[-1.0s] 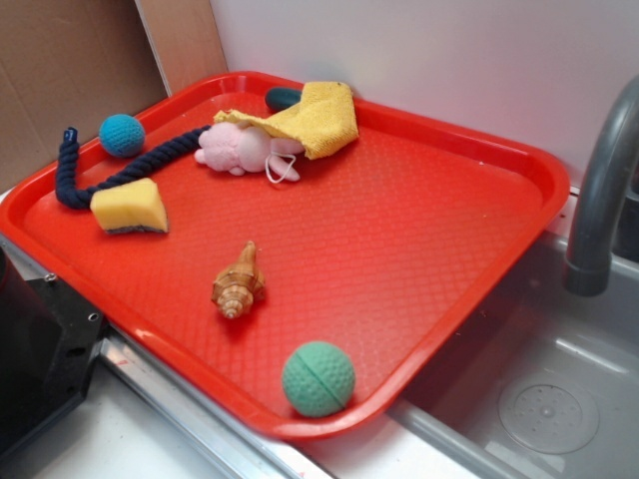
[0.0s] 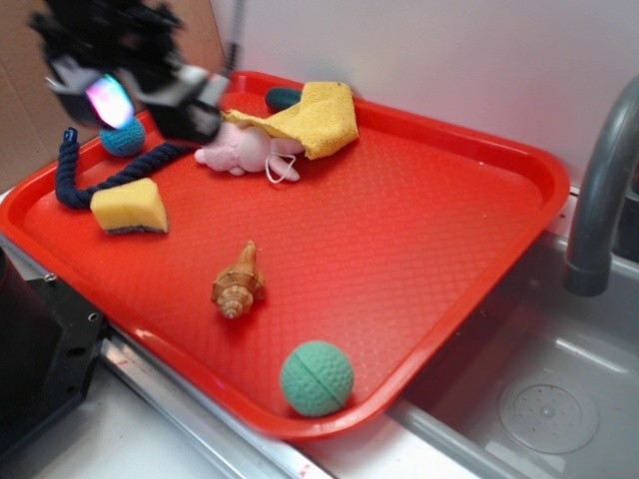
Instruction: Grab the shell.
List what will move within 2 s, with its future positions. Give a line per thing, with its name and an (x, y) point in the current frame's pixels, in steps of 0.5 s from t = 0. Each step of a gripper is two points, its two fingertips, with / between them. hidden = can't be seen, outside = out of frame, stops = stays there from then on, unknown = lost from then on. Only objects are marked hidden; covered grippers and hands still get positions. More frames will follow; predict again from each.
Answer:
brown spiral seashell: (239, 283) (239, 283) (239, 283) (224, 273) (194, 213)
robot's right gripper: (130, 135)/(201, 144) (200, 215)/(273, 227) (214, 283)/(283, 305) (214, 312)/(268, 331) (172, 143)/(217, 166)

